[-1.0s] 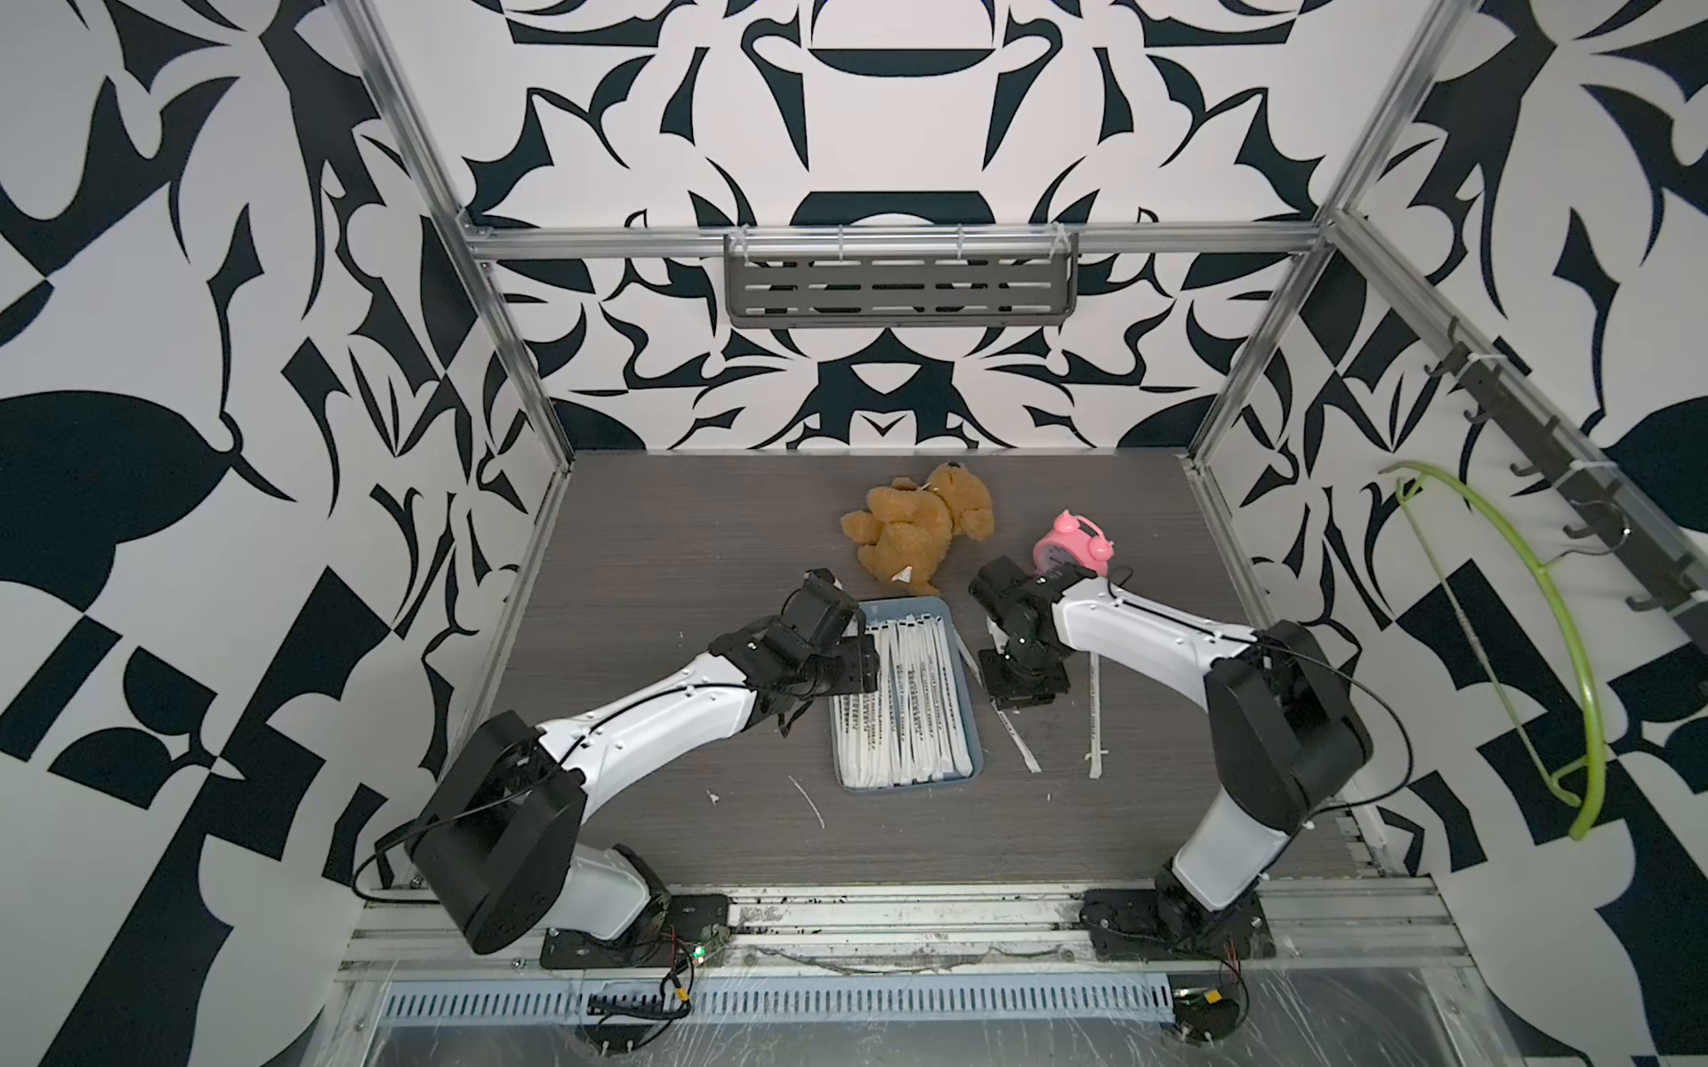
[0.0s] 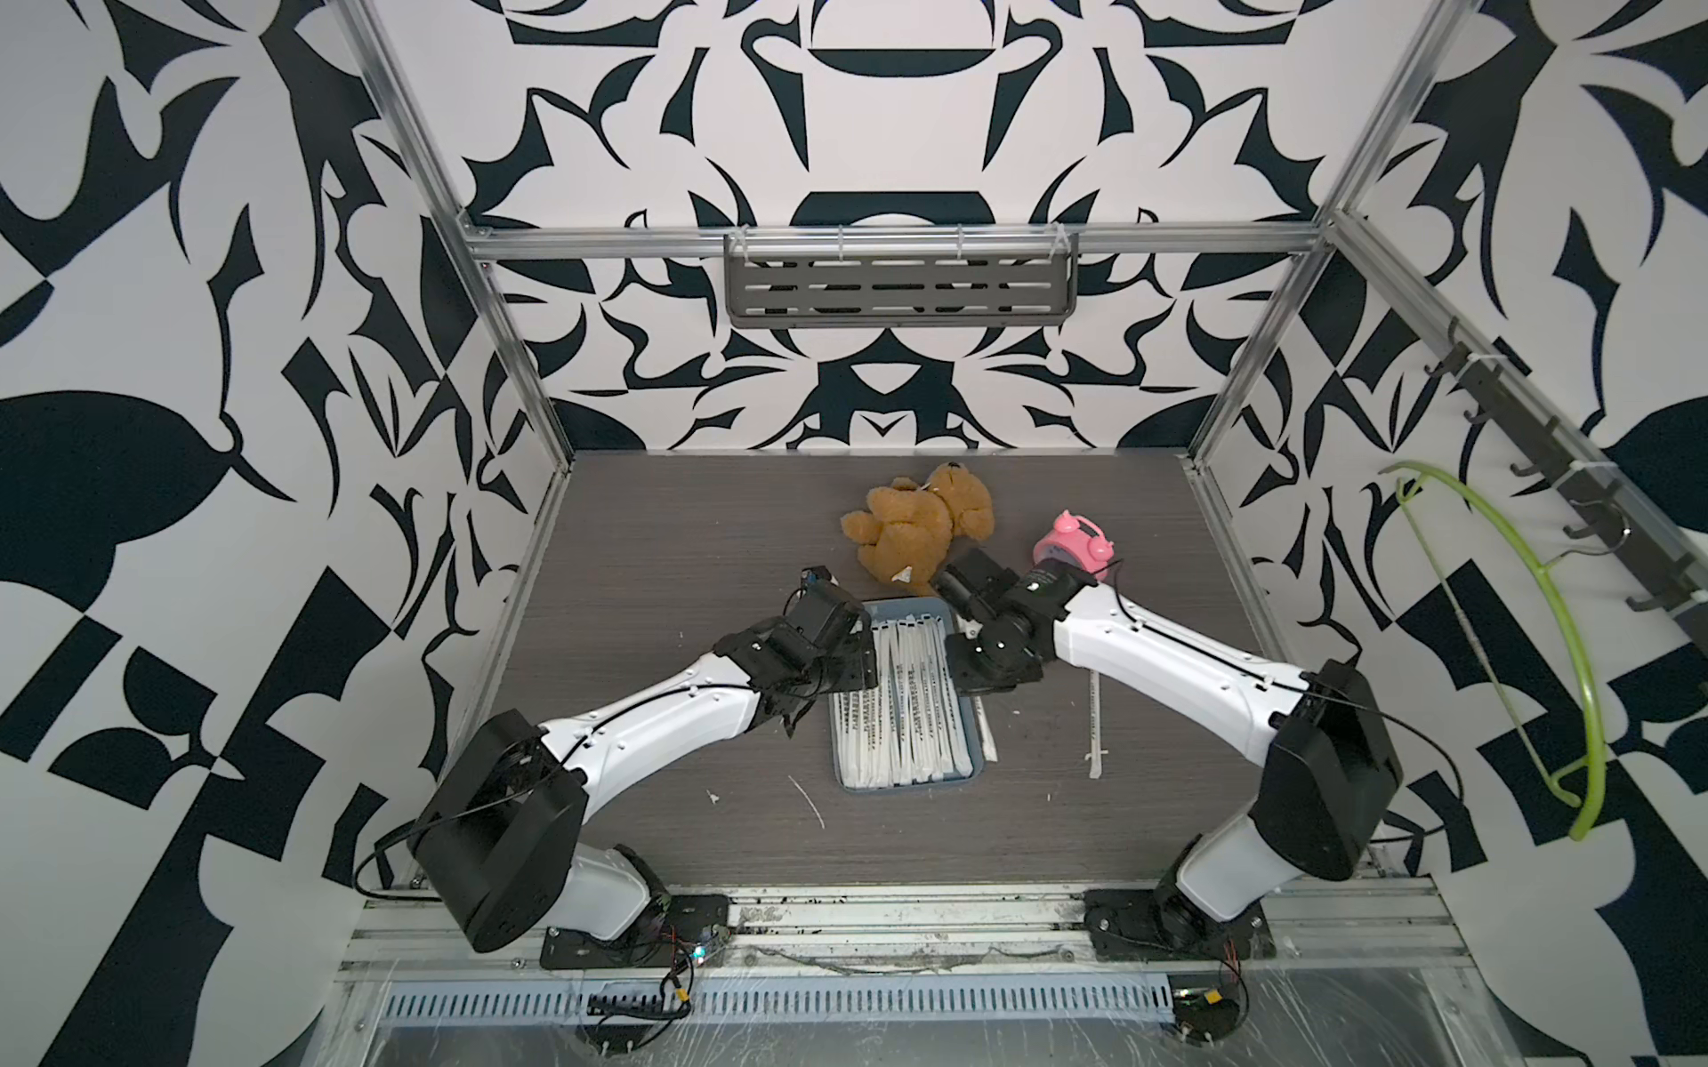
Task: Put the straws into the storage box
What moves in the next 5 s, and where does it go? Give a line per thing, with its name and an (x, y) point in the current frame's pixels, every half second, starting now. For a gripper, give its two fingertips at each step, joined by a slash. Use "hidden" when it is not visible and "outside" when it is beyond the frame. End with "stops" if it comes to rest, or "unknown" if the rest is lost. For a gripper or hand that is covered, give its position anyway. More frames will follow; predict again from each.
white paper-wrapped straw: (977, 691) (943, 702) stops
white paper-wrapped straw: (1094, 710) (1094, 710) (1094, 710) (1094, 710) (1094, 710) (1077, 711) (1001, 705) (898, 697) stops
robot's left gripper: (824, 660)/(873, 655) (816, 653)/(866, 648) (820, 658)/(870, 653) (814, 646)/(866, 646) (816, 653)/(874, 650) (809, 646)/(867, 643) (799, 639)/(857, 637) (792, 652)/(850, 647) (784, 659)/(842, 654) (779, 657)/(838, 652) (690, 616)/(765, 614)
robot's right gripper: (976, 683)/(978, 683) (935, 699)/(938, 699) (932, 703)/(944, 702) (1010, 655)/(1024, 656) (1089, 686)/(1108, 690) (1082, 699)/(1096, 703) (1013, 686)/(1015, 686) (896, 697)/(898, 697) (891, 707)/(899, 706) (889, 692)/(905, 691) (1007, 606)/(1052, 602)

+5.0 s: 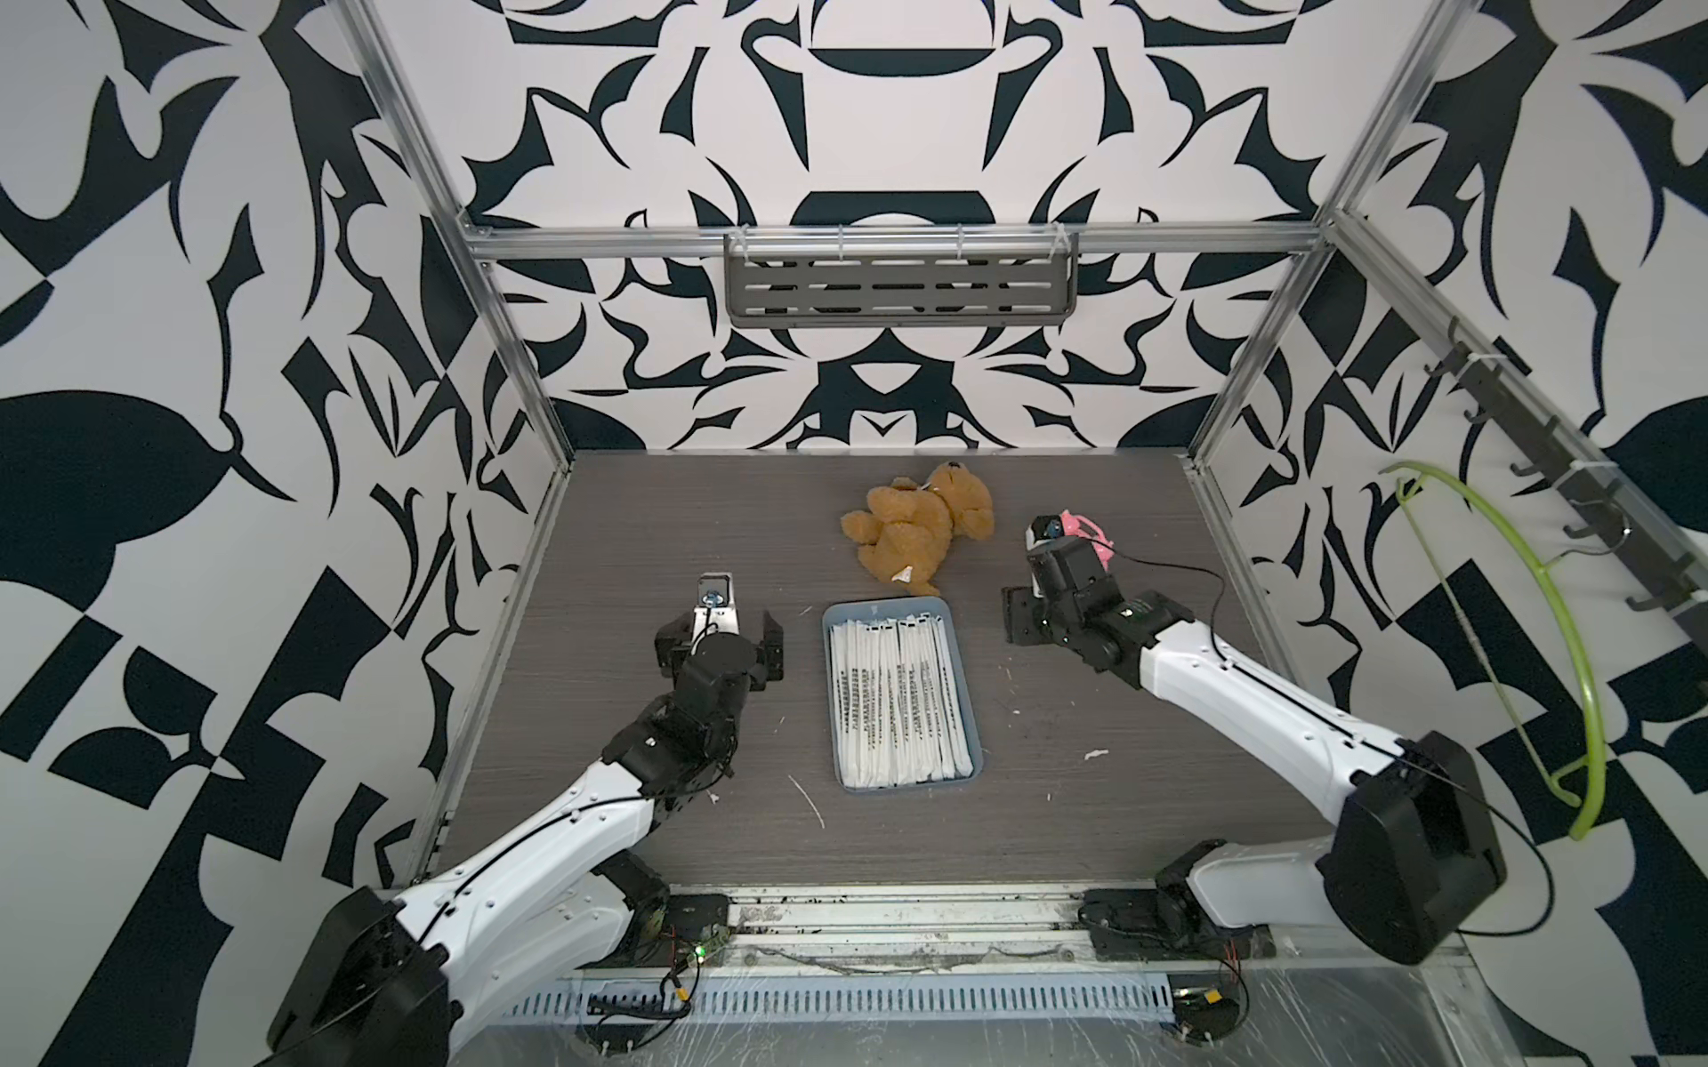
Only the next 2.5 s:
robot's left gripper: (690, 616)/(766, 615) (581, 639)/(652, 615) (620, 610)/(689, 599) stops
robot's right gripper: (1007, 606)/(1052, 602) (1113, 588)/(1155, 594) (1112, 617)/(1150, 621) (1087, 618)/(1153, 623) stops

